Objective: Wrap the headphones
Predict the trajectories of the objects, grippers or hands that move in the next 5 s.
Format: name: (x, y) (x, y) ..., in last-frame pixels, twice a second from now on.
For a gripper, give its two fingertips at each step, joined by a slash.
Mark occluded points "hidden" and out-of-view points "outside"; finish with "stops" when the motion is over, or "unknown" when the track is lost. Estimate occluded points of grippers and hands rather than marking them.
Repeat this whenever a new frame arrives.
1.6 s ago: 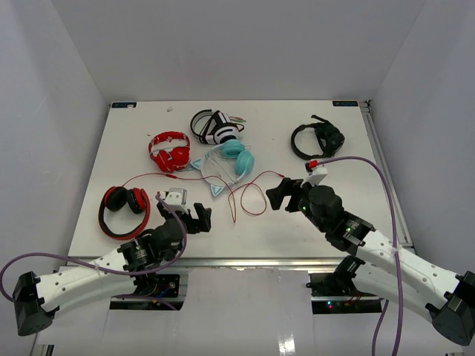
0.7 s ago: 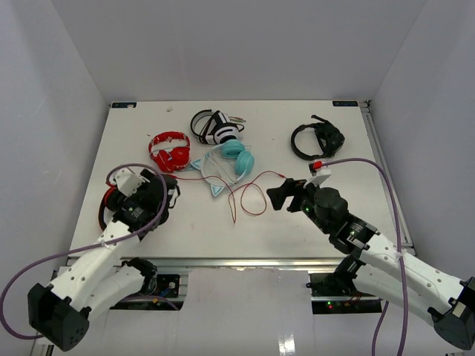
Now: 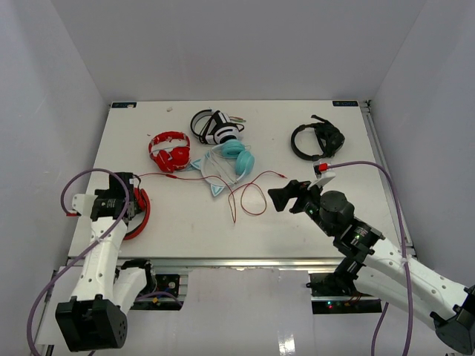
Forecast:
red and black wired headphones: (124, 212) (124, 212) (123, 211) (123, 209) (123, 209) (124, 208) (124, 203) (121, 202) (156, 166) (184, 169) (204, 178)
robot's left gripper: (117, 220)/(119, 201) (118, 254)/(114, 234) (118, 256)/(111, 236) (114, 246)/(109, 223) (112, 239)/(113, 216) (113, 240)/(114, 217) (111, 235)/(114, 217) (114, 226)/(114, 225) (127, 194)/(128, 193) (166, 177)/(166, 177) (184, 162)/(185, 163)
robot's right gripper: (269, 190)/(289, 187) (268, 190)/(288, 187) (269, 190)/(288, 188) (268, 191)/(288, 189) (267, 191)/(287, 189) (267, 191)/(287, 189) (267, 192)/(287, 190) (266, 192)/(286, 190) (266, 193)/(286, 188) (266, 197)/(285, 189) (263, 209)/(277, 190)

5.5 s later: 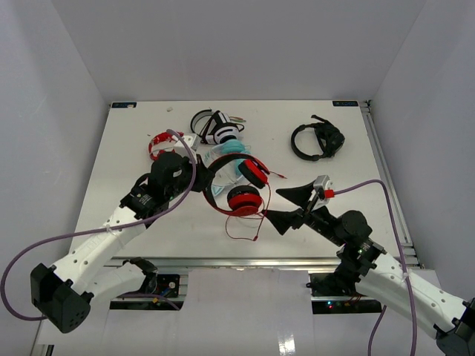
red and black wired headphones: (236, 185) (219, 171) (208, 160) (206, 158) (201, 157) (197, 156) (195, 159) (194, 161) (194, 162) (202, 192) (216, 231)
robot's left gripper: (212, 173)/(213, 173) (184, 156)/(185, 156) (177, 159)/(178, 158) (179, 157)/(180, 157) (173, 152)/(174, 152) (169, 152)/(170, 152) (170, 155)/(171, 155) (170, 156)/(171, 156) (171, 157)/(171, 157) (183, 171)/(183, 172) (207, 212)/(208, 213)
robot's right gripper: (262, 210)/(275, 191) (252, 217)/(262, 193) (252, 213)/(264, 190) (246, 215)/(257, 191) (231, 218)/(237, 197) (226, 213)/(232, 191) (225, 213)/(230, 190) (222, 209)/(224, 195) (222, 206)/(222, 206) (221, 204)/(221, 204) (230, 164)/(230, 164)

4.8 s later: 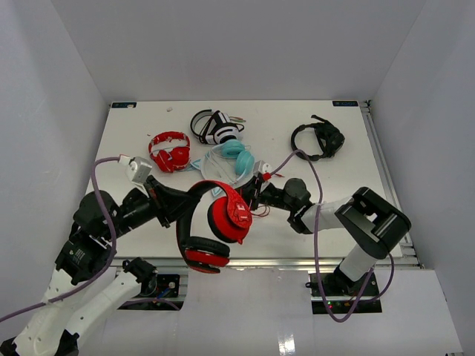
red and black wired headphones: (214, 225) (221, 243) (226, 222) (213, 204) (205, 186) (202, 179) (200, 177) (198, 177) (196, 178) (195, 175) (188, 173)
robot's left gripper: (200, 197)/(200, 197) (215, 215)/(215, 215) (208, 204)/(208, 204) (188, 195)/(188, 195) (173, 183)/(174, 183) (173, 179)/(174, 179) (166, 181)/(167, 180) (163, 181)/(164, 181) (162, 182)/(163, 182) (160, 183)/(160, 182) (154, 184)/(155, 183)
robot's right gripper: (227, 192)/(227, 192) (229, 147)/(229, 147) (236, 155)/(236, 155) (235, 172)/(235, 172) (213, 189)/(213, 189) (197, 196)/(197, 196) (187, 198)/(187, 198) (182, 203)/(182, 203) (180, 209)/(180, 209) (178, 203)/(178, 203) (173, 212)/(174, 211)

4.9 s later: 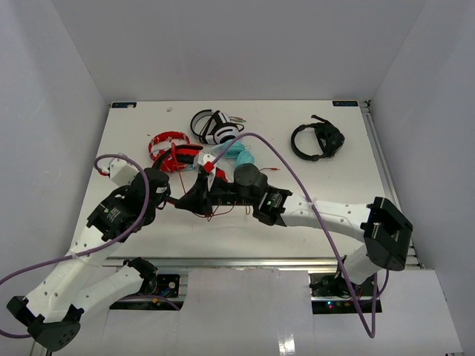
red and black wired headphones: (190, 176) (172, 156) (173, 160) (183, 168) (196, 175) (205, 177) (212, 187) (221, 202) (225, 219) (225, 229) (225, 228)
robot's left gripper: (156, 186)/(157, 186) (147, 178)/(147, 177) (142, 178)/(143, 177) (153, 174)/(154, 173) (167, 183)/(168, 182) (178, 182)/(178, 182) (185, 186)/(186, 186) (195, 190)/(196, 191) (209, 196)/(209, 196) (211, 210)/(211, 210) (207, 212)/(208, 212)
robot's right gripper: (175, 206)/(175, 206) (169, 225)/(169, 225) (188, 216)/(188, 216) (199, 189)/(199, 189) (206, 194)/(207, 193) (202, 203)/(202, 203) (210, 190)/(210, 190) (236, 176)/(236, 176) (242, 173)/(243, 172) (254, 163)/(256, 162) (261, 152)/(261, 152)

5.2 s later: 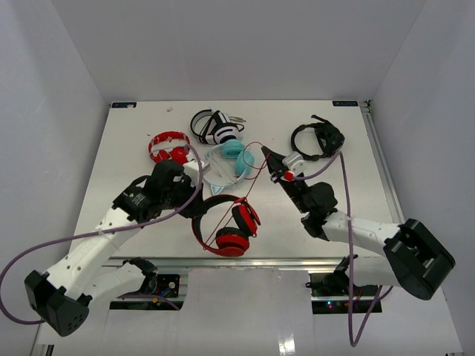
red and black wired headphones: (226, 225) (233, 202) (222, 194) (217, 190) (218, 187) (219, 182) (218, 173) (216, 169) (211, 163) stops
robot's left gripper: (206, 210)/(206, 210) (204, 186)/(205, 187) (194, 186)/(195, 186) (185, 185)/(185, 185) (179, 185)/(180, 184) (184, 180)/(184, 179) (184, 175)/(185, 175) (186, 168)/(186, 168) (177, 163)/(178, 163) (172, 163)/(173, 163) (175, 168)/(176, 168)
robot's right gripper: (263, 146)/(263, 146) (240, 150)/(240, 150) (239, 163)/(239, 163) (235, 177)/(235, 177) (226, 188)/(226, 188) (222, 199)/(222, 199) (221, 209)/(220, 209) (221, 213)/(221, 213) (223, 215)/(223, 215) (220, 215)/(220, 215) (218, 212)/(218, 212)

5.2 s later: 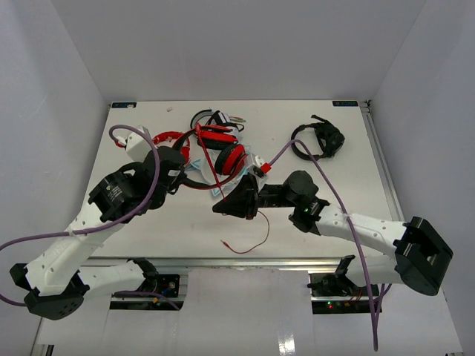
red and black wired headphones: (209, 158) (206, 161) (204, 162) (205, 161) (212, 170) (223, 192) (229, 211) (240, 206) (230, 199) (222, 185) (219, 182)
robot's left gripper: (177, 168)/(177, 168) (174, 175)/(175, 174) (181, 179)/(181, 178) (186, 179)/(187, 178) (185, 187)/(185, 187) (201, 194)/(201, 194) (208, 204)/(209, 204) (216, 194)/(217, 194) (199, 191)/(200, 191) (190, 179)/(191, 179) (186, 178)/(187, 178)
robot's right gripper: (212, 209)/(212, 209) (211, 196)/(212, 196) (213, 189)/(214, 188) (218, 181)/(218, 181) (221, 177)/(221, 177) (227, 175)/(228, 175) (244, 168)/(244, 168) (242, 131)/(242, 131) (246, 158)/(246, 158) (230, 181)/(230, 181) (228, 198)/(228, 198)

